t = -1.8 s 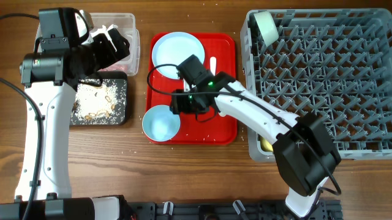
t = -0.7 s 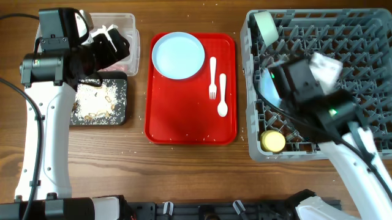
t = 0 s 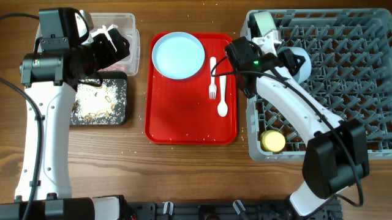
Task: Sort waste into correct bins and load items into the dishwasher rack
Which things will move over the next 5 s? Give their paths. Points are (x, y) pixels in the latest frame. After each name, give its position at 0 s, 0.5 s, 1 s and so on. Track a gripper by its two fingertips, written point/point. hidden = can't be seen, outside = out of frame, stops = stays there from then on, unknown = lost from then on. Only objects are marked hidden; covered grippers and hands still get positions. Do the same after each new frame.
light blue bowl: (296, 65) (293, 61) (290, 57) (281, 61) (276, 65) (271, 69) (267, 74) (267, 74) (267, 74) (267, 74) hidden
light blue plate: (178, 56) (178, 56) (178, 56) (178, 56) (178, 56) (178, 56) (178, 56) (178, 56) (178, 56) (176, 68) (189, 59)
robot's right gripper: (303, 59)/(303, 59) (298, 54)/(298, 54) (293, 48)/(294, 48) (280, 51)/(281, 49) (257, 61)/(266, 44) (228, 53)/(248, 36) (189, 80)/(212, 77) (189, 57)/(204, 61) (196, 66)/(206, 70) (202, 74)/(202, 74) (220, 53)/(220, 53)

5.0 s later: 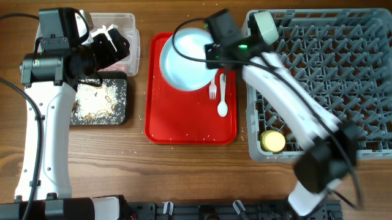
light blue plate: (189, 59) (263, 40) (292, 42) (296, 49) (302, 44) stops
robot's right gripper: (220, 53)/(220, 53) (314, 28)/(314, 28) (341, 34)/(341, 34) (332, 37)/(333, 37) (342, 29)/(342, 29) (326, 33)/(342, 28) (304, 34)/(339, 29) (250, 28)/(279, 22) (201, 62)/(226, 62) (203, 78)/(224, 79) (204, 77)/(220, 79)

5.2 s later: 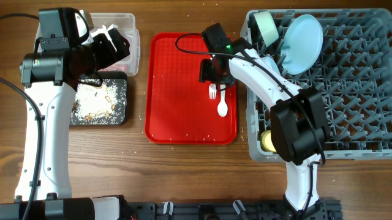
white plastic fork: (213, 78) (213, 78) (212, 78) (212, 78) (220, 61) (244, 72) (271, 91) (293, 107) stops
robot's right gripper: (204, 78)/(220, 80) (206, 84)/(218, 85) (209, 86)/(215, 87) (210, 88)/(210, 88) (217, 82)/(218, 82) (313, 84)/(314, 84) (291, 99)/(300, 109) (262, 79)/(280, 85) (217, 76)/(233, 75) (216, 97)/(227, 97) (221, 98)/(222, 98)

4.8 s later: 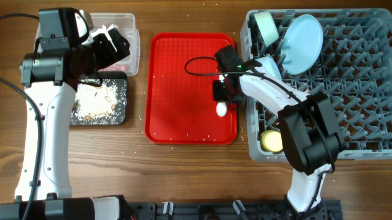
white plastic spoon: (222, 95) (220, 93) (296, 71) (310, 88) (294, 106) (290, 107) stops
robot's right gripper: (220, 98)/(224, 98) (219, 98)/(221, 98) (282, 67)/(284, 68) (304, 94)/(305, 94) (297, 100)/(303, 103) (303, 87)/(325, 93) (296, 94)/(333, 103) (301, 78)/(343, 79) (286, 109)/(322, 108) (278, 113)/(311, 110) (278, 113)/(311, 110)

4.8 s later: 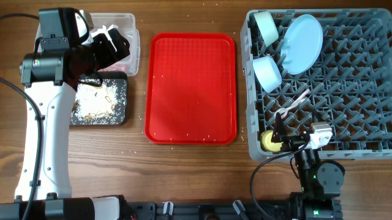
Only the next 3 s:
robot's left gripper: (100, 59)/(128, 44) (101, 67)/(130, 53) (106, 88)/(136, 86) (110, 112)/(139, 112) (111, 117)/(138, 116) stops

